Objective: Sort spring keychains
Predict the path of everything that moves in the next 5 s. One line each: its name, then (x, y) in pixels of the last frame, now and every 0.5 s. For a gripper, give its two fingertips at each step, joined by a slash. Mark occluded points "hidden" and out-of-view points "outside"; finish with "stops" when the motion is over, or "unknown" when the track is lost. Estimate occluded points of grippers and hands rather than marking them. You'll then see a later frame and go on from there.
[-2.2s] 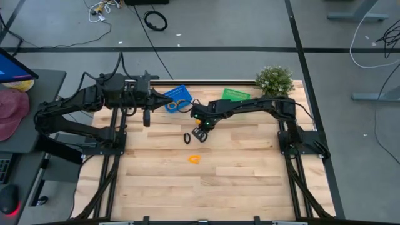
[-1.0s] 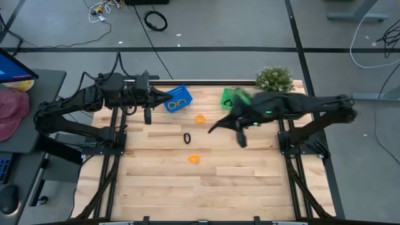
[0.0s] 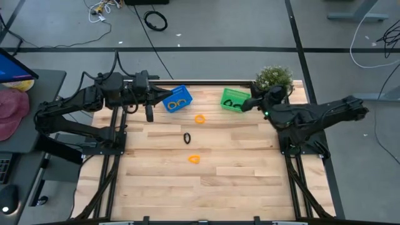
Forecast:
black spring keychain: (241, 109) hidden hidden hidden (242, 92) (241, 98) (241, 102) stops
robot's right gripper: (250, 83)/(250, 83) (264, 51)/(264, 51) (257, 51)/(257, 51) (246, 74)/(246, 74) (242, 88)/(242, 88) (241, 97)/(241, 97) (240, 98)/(241, 98) (239, 98)/(243, 98) (232, 95)/(238, 93) (231, 109)/(231, 109) (236, 133)/(236, 131)

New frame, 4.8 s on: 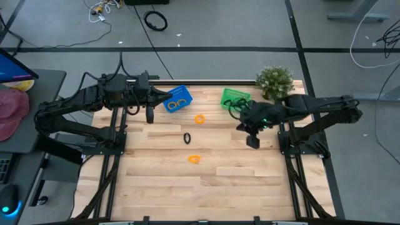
robot's left gripper: (172, 95)/(172, 96) (172, 95)/(172, 95) (172, 97)/(172, 97) (179, 120)/(179, 120) (198, 136)/(198, 138) (196, 145)/(195, 153) (194, 160)/(190, 168) (194, 159)/(190, 166) (192, 161)/(192, 162) (192, 155)/(192, 155) (196, 139)/(196, 139)
robot's right gripper: (237, 129)/(237, 128) (229, 134)/(229, 128) (211, 139)/(211, 132) (214, 138)/(213, 131) (228, 131)/(228, 124) (230, 129)/(231, 122) stops

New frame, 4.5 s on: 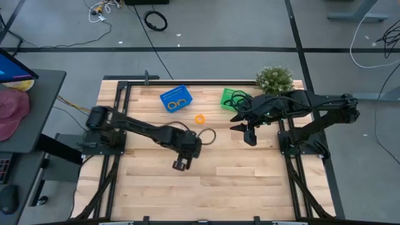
orange spring keychain: hidden hidden (203, 121) (189, 93) (171, 59) (165, 48) hidden hidden (175, 100) stops
robot's left gripper: (192, 155)/(192, 155) (196, 139)/(196, 139) (202, 131)/(202, 131) (182, 81)/(182, 81) (175, 63)/(175, 63) (170, 52)/(170, 52) (176, 70)/(176, 70) (173, 93)/(173, 93) (174, 101)/(174, 102) (174, 101)/(176, 102) (173, 98)/(177, 102)
robot's right gripper: (230, 129)/(231, 122) (230, 128)/(230, 121) (228, 126)/(229, 119) (226, 123)/(227, 116) (226, 122)/(227, 115) stops

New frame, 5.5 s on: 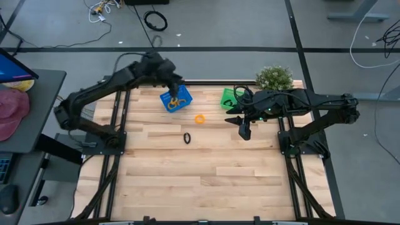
robot's left gripper: (182, 79)/(185, 82) (186, 69)/(187, 71) (191, 103)/(191, 103) (189, 104)/(189, 105) (182, 112)/(183, 117) (186, 113)/(186, 119) (185, 119)/(185, 125) (184, 127)/(184, 132) (186, 131)/(186, 136) (188, 134)/(188, 139) (187, 136)/(187, 137)

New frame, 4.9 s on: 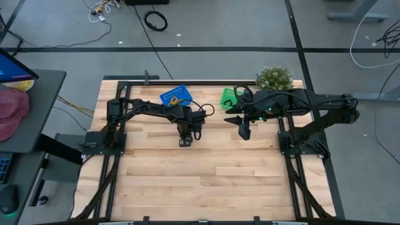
black spring keychain: (187, 138) (187, 134) (188, 109) (192, 102) (195, 96) (197, 97) (198, 99) (199, 99) (210, 98) (235, 96) hidden
robot's left gripper: (187, 136)/(187, 137) (186, 131)/(186, 131) (186, 106)/(186, 106) (187, 83)/(187, 83) (197, 92)/(197, 92) (199, 94)/(199, 95) (199, 95)/(199, 96) (199, 96)/(199, 96) (194, 89)/(195, 97) (182, 87)/(184, 96) (182, 86)/(185, 95)
robot's right gripper: (224, 120)/(226, 113) (225, 120)/(226, 113) (224, 120)/(226, 113) (223, 119)/(225, 112) (222, 113)/(223, 106) (211, 110)/(212, 102) (197, 109)/(198, 100) (196, 106)/(196, 105) (204, 100)/(204, 100) (232, 97)/(232, 97) (241, 63)/(241, 63)

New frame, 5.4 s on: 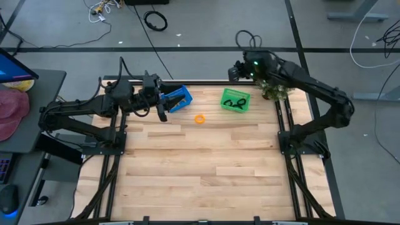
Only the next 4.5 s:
robot's left gripper: (182, 86)/(185, 95) (183, 87)/(185, 96) (183, 87)/(185, 96) (183, 88)/(186, 97) (183, 88)/(186, 97) (184, 90)/(186, 100) (184, 90)/(186, 100) (174, 89)/(177, 99) (170, 89)/(173, 98) (170, 90)/(173, 99)
robot's right gripper: (234, 66)/(235, 66) (233, 84)/(234, 84) (231, 91)/(234, 90) (230, 91)/(234, 89) (234, 96)/(236, 92) (230, 99)/(230, 94) (220, 104)/(221, 100) (206, 115)/(206, 111) (205, 124)/(205, 120) (202, 124)/(202, 120)

